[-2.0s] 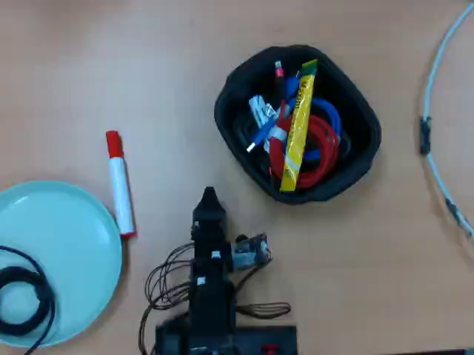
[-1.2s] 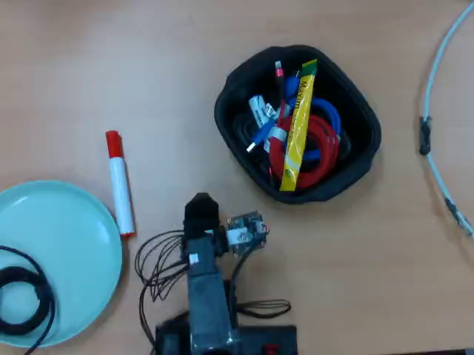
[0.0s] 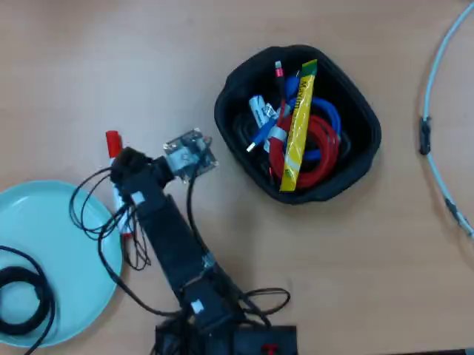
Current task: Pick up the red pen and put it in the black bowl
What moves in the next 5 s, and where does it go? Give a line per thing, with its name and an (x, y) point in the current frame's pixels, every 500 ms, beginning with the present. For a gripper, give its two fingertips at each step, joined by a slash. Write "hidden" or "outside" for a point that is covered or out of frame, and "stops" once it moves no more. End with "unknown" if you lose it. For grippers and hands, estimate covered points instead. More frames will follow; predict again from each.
white marker with red cap: (121, 184) (121, 184) (119, 186) (123, 185) (127, 184) (131, 183) (136, 182) (150, 173) (173, 166) (196, 152) (223, 126)
black robot gripper: (133, 170)/(139, 168) (113, 187)/(141, 173) (112, 190)/(142, 174) (115, 189)/(140, 177) (119, 188)/(138, 180) (123, 187)/(138, 182) (127, 186)/(143, 181) (139, 184)/(154, 182) (157, 174)/(170, 182) (178, 153)/(185, 167) (203, 121)/(203, 136)

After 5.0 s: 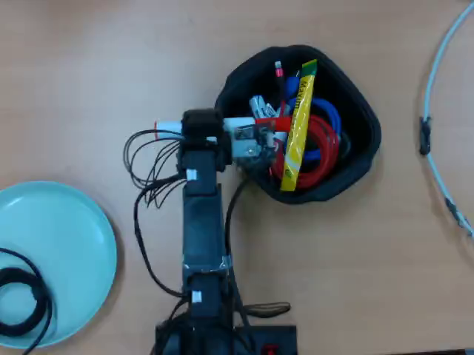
white marker with red cap: (223, 126) (278, 134) (299, 135) (305, 131) (310, 128) (315, 125) stops
black robot gripper: (203, 121)/(203, 136) (262, 117)/(256, 133) (287, 119)/(280, 134) (290, 114)/(281, 133) (292, 109)/(282, 132) (295, 104)/(283, 132) (266, 138)/(260, 153) (232, 160)/(234, 163) (217, 183)/(220, 183) (215, 184)/(218, 184) (214, 185)/(216, 185)

